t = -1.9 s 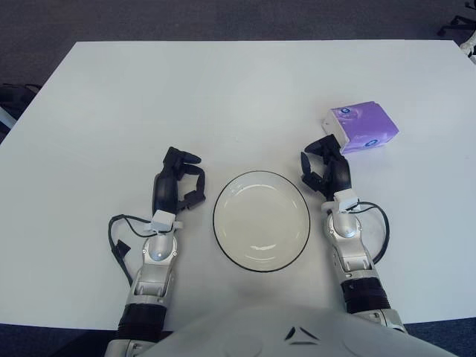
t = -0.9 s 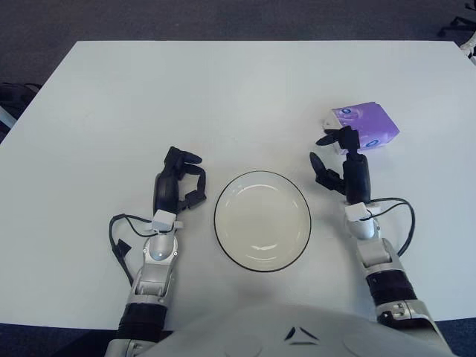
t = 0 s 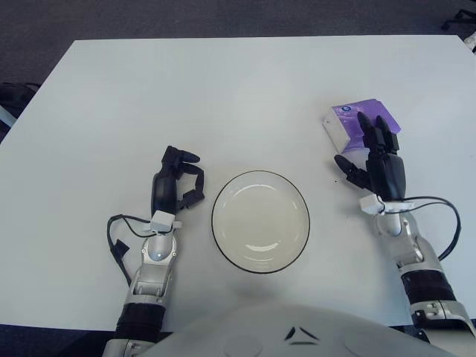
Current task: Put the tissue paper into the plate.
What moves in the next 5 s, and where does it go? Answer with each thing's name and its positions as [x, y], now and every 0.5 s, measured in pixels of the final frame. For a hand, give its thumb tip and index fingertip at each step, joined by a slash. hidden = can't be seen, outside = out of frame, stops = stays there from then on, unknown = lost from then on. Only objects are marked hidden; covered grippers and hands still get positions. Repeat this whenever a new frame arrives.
right robot hand: [335, 156]/[359, 112] [336, 133]/[361, 77] [338, 118]/[361, 55] [345, 118]/[352, 56] [350, 130]/[335, 75] [360, 144]/[333, 94] [370, 154]/[333, 106] [376, 160]/[331, 114] [371, 165]/[324, 122] [370, 158]/[325, 115] [366, 152]/[324, 108]

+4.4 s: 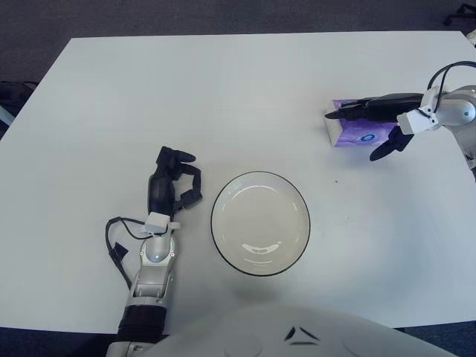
right robot hand: [370, 159]/[325, 116] [367, 153]/[324, 110] [364, 146]/[325, 100] [363, 138]/[327, 92] [362, 130]/[329, 83] [353, 139]/[321, 94] [341, 147]/[313, 102] [337, 147]/[310, 101] [334, 142]/[314, 104] [332, 137]/[320, 108] [329, 131]/[325, 112]

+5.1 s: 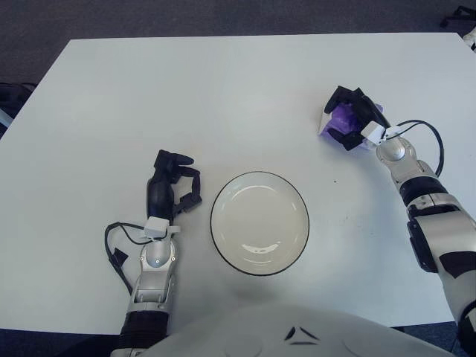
purple tissue pack: [352, 124] [346, 126] [341, 127] stops
right robot hand: [329, 130]/[326, 112] [330, 128]/[329, 113] [331, 126]/[332, 113] [331, 125]/[333, 113] [332, 124]/[334, 113] [335, 126]/[332, 104] [343, 129]/[329, 83] [347, 138]/[325, 82] [349, 149]/[320, 96] [351, 160]/[315, 109] [350, 157]/[313, 107]

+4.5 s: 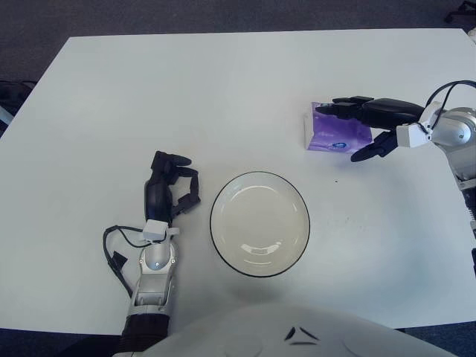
purple tissue pack: [338, 128] [337, 127] [336, 126] [335, 125] stops
right robot hand: [351, 160]/[315, 109] [350, 157]/[313, 107] [349, 155]/[311, 105] [348, 152]/[309, 103] [341, 151]/[308, 101] [335, 150]/[306, 99] [328, 149]/[304, 97] [327, 147]/[304, 94] [327, 147]/[304, 94] [326, 145]/[304, 97] [324, 138]/[309, 106]

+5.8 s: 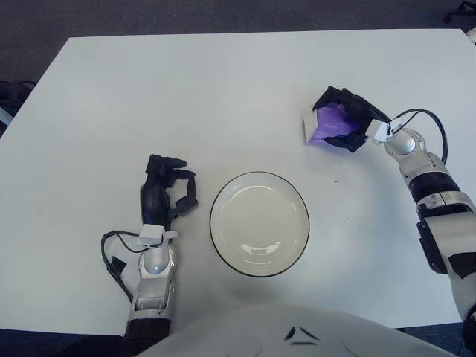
purple tissue pack: [335, 123] [326, 121] [330, 113] [329, 108] [313, 115] [290, 134] [259, 170] [252, 183] [253, 190] [246, 189] [246, 200]
left robot hand: [191, 173]/[194, 176] [191, 173]/[194, 176] [191, 173]/[194, 176] [191, 173]/[194, 176] [192, 172]/[195, 174] [191, 171]/[194, 173] [192, 169]/[195, 171] [192, 168]/[195, 171] [193, 169]/[196, 171] [190, 167]/[194, 169] [188, 165]/[192, 166]
right robot hand: [324, 139]/[313, 109] [322, 127]/[315, 95] [339, 113]/[330, 82] [342, 103]/[332, 74] [334, 123]/[311, 82] [316, 148]/[287, 112] [284, 184]/[252, 156] [276, 199]/[243, 176] [275, 209]/[241, 189] [264, 198]/[223, 165] [264, 185]/[215, 146]

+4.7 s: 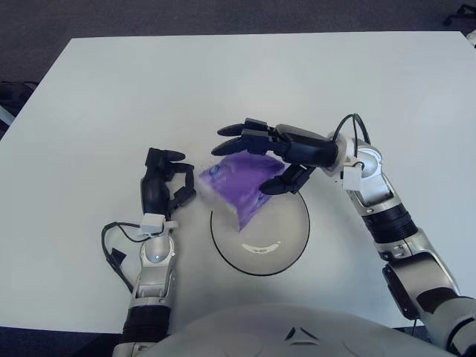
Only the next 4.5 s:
purple tissue pack: [242, 189] [248, 208] stops
right robot hand: [260, 188]/[212, 153] [267, 184]/[216, 141] [273, 175]/[227, 126] [289, 147]/[257, 94] [306, 118]/[288, 76] [318, 109]/[302, 88] [323, 114]/[309, 106] [322, 125]/[308, 119] [319, 133]/[309, 133] [308, 137]/[307, 135]

